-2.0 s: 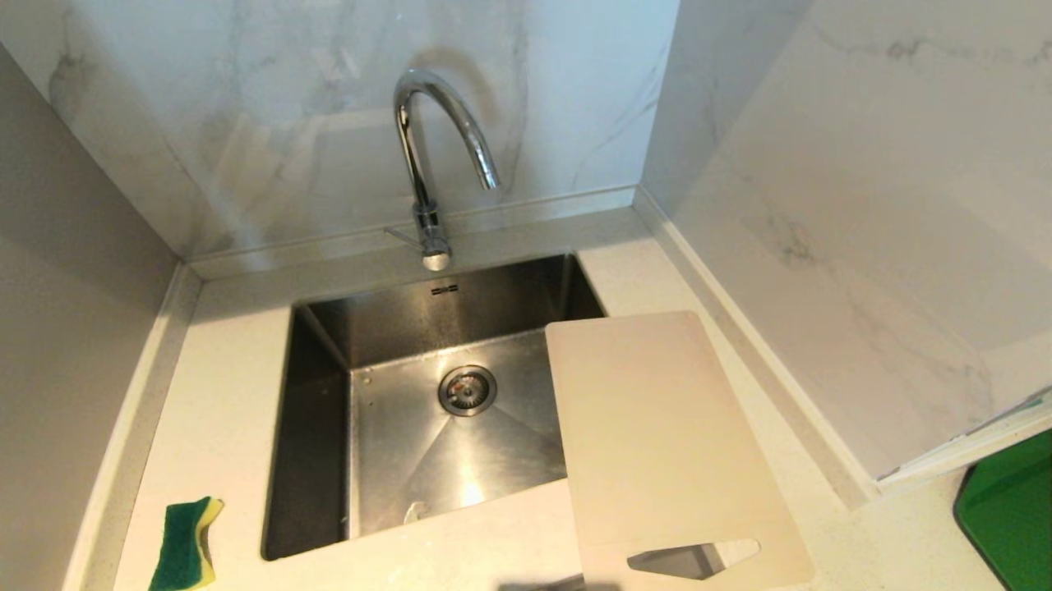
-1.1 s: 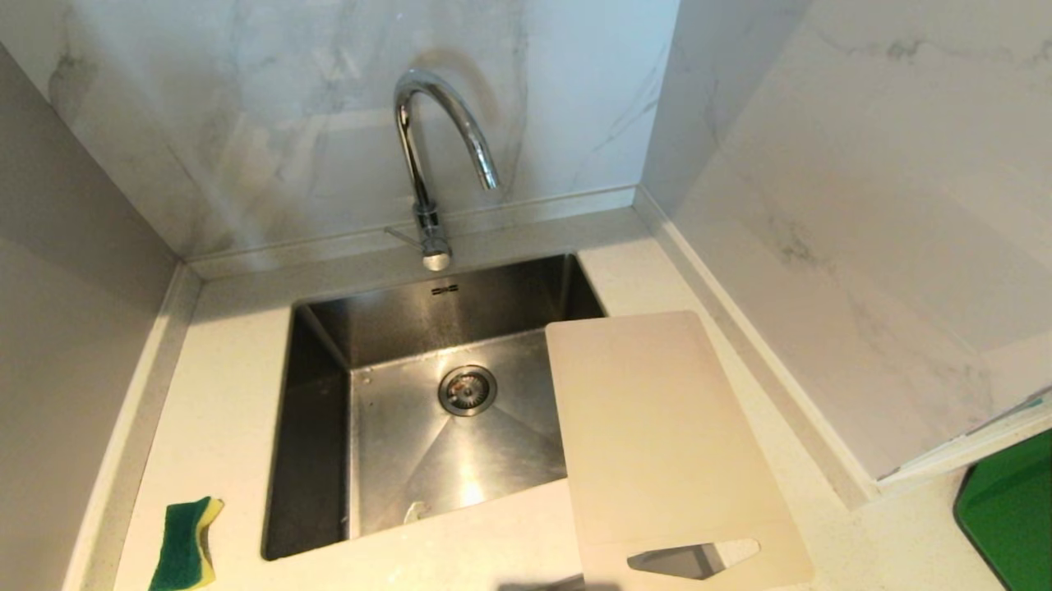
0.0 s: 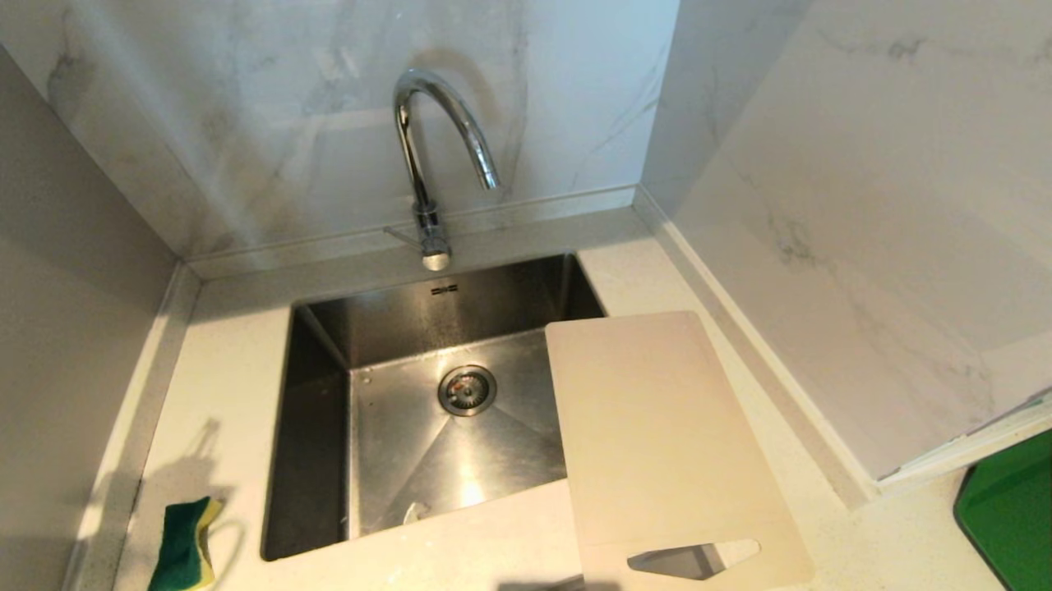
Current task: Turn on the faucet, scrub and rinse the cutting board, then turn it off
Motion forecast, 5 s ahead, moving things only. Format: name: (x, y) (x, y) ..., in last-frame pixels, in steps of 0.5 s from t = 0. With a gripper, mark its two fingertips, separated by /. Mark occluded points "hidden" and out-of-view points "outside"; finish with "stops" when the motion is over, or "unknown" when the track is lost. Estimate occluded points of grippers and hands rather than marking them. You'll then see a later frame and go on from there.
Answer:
robot's left gripper: outside outside (75, 108)/(77, 108) (216, 142)/(218, 142) (293, 177)/(295, 177) (332, 217)/(333, 217) (348, 243)/(378, 232) (337, 250)/(393, 229) (338, 245)/(400, 214) (343, 235)/(403, 200) (345, 246)/(404, 210)

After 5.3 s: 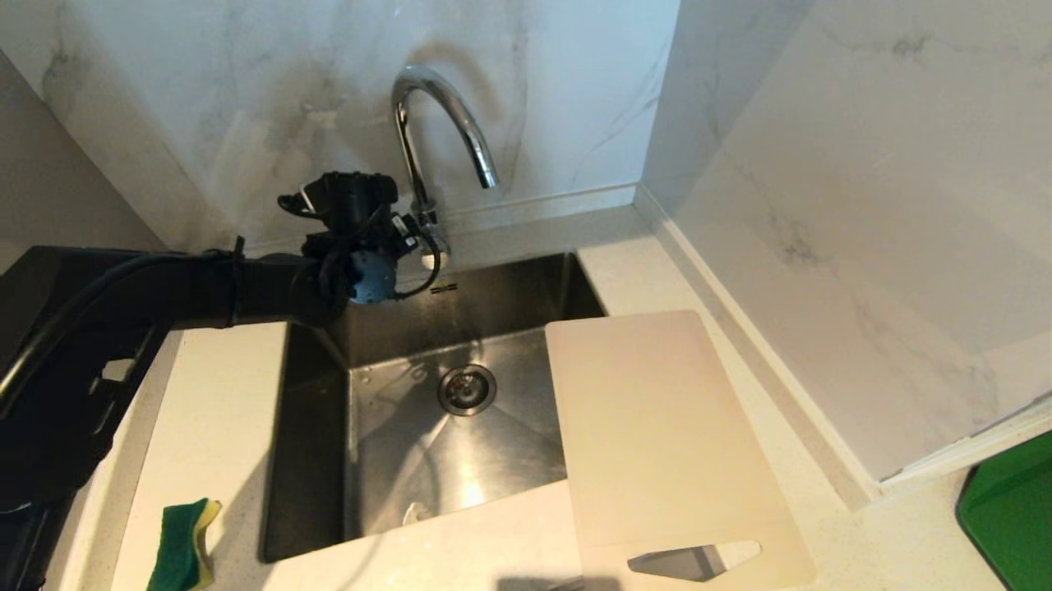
robot's left gripper: (344, 255)/(403, 219) (348, 273)/(406, 240) (347, 284)/(405, 254) (353, 282)/(411, 251) (372, 269)/(430, 235) (375, 253)/(429, 213) (363, 258)/(417, 218) (350, 260)/(405, 222) (343, 267)/(397, 230) (342, 277)/(398, 242) (352, 290)/(408, 254)

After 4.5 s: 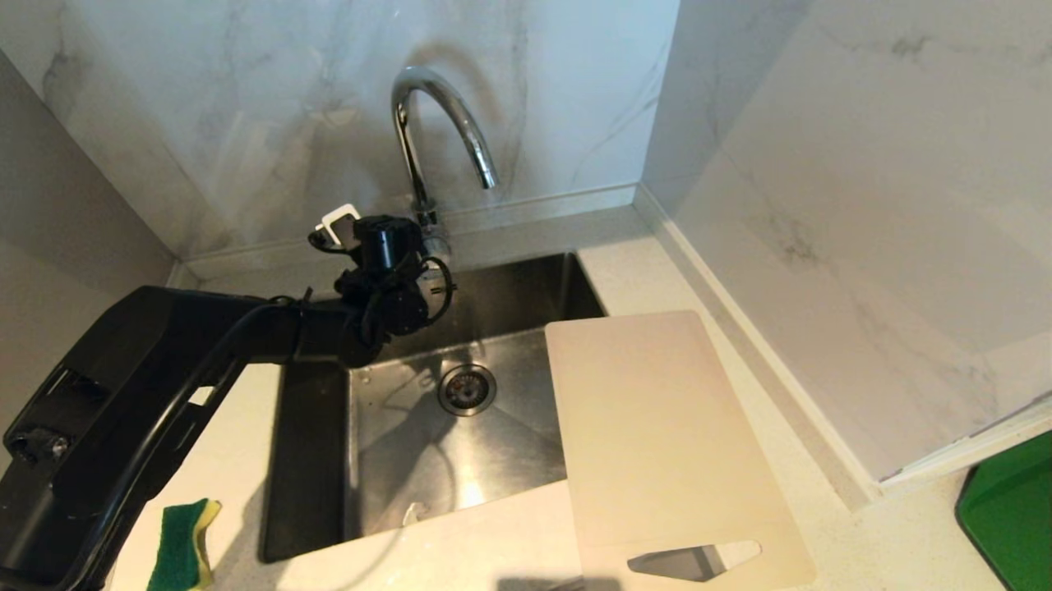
robot's left gripper: (343, 278)/(399, 243) (352, 290)/(408, 254) (347, 275)/(403, 237) (329, 243)/(386, 198) (267, 187)/(329, 133) (258, 189)/(299, 161) (278, 272)/(279, 272) (254, 381)/(255, 380) (204, 460)/(206, 459) (159, 507)/(161, 507) (157, 536)/(176, 534)

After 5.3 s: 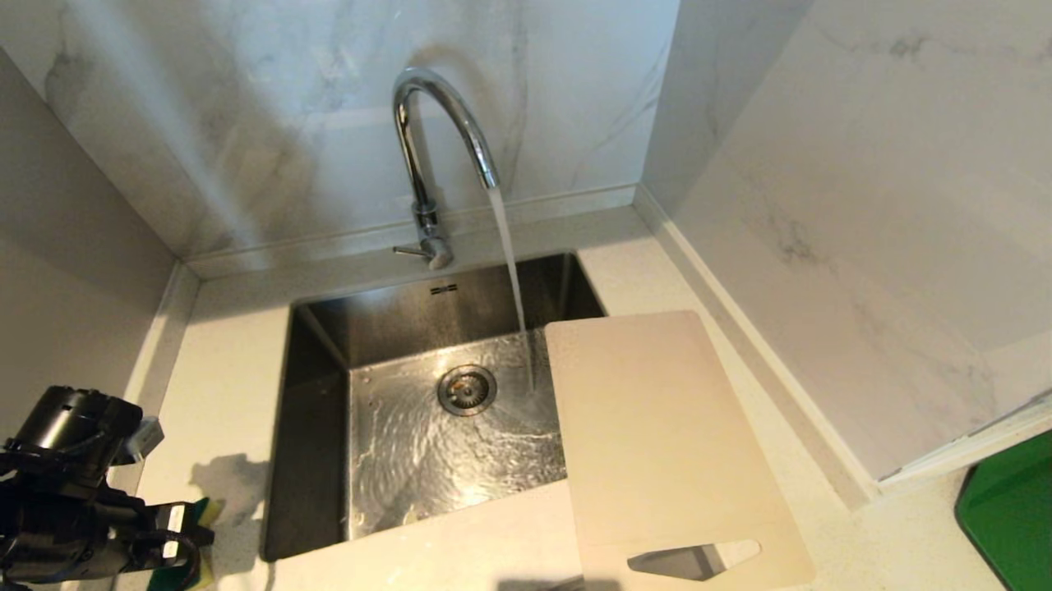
green and yellow sponge: (186, 547) (186, 547) (186, 547) (186, 547) (186, 547) (186, 547) (186, 547) (186, 546) (188, 537) (178, 504) (135, 452)
robot's left gripper: (146, 551)/(205, 541) (146, 536)/(230, 509) (134, 551)/(228, 512) (135, 566)/(232, 523) (138, 568)/(235, 524) (137, 569)/(234, 524) (137, 570)/(233, 527) (156, 565)/(217, 538) (193, 544)/(195, 543) (182, 515)/(185, 513) (141, 456)/(143, 455)

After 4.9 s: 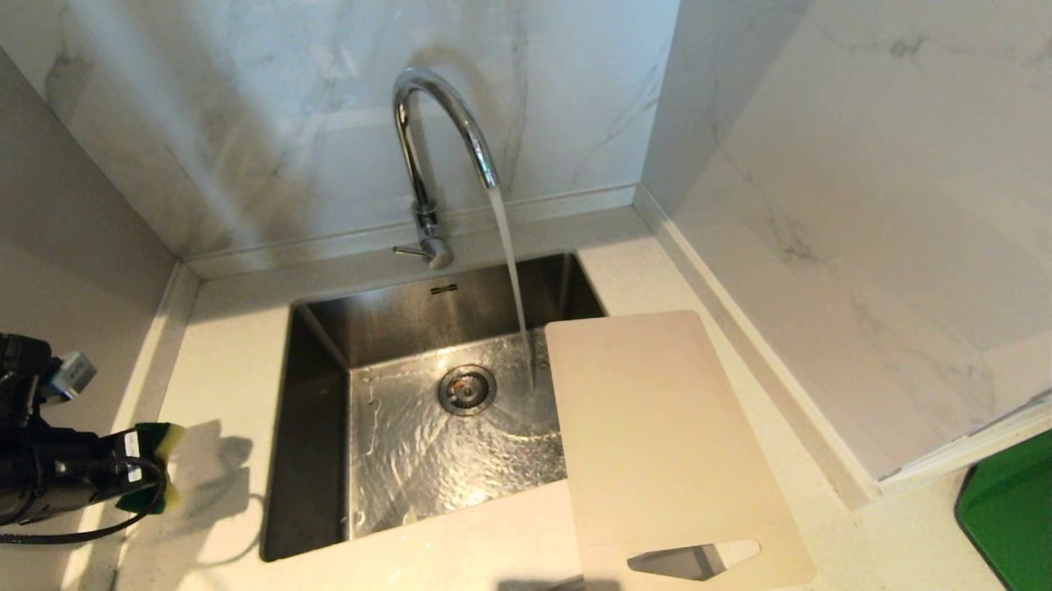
green and yellow sponge: (150, 468) (93, 408) (36, 348) hidden hidden hidden hidden hidden hidden hidden hidden
robot's left gripper: (153, 472)/(155, 472) (96, 421)/(99, 421) (35, 358)/(38, 357) outside outside outside outside outside outside outside outside

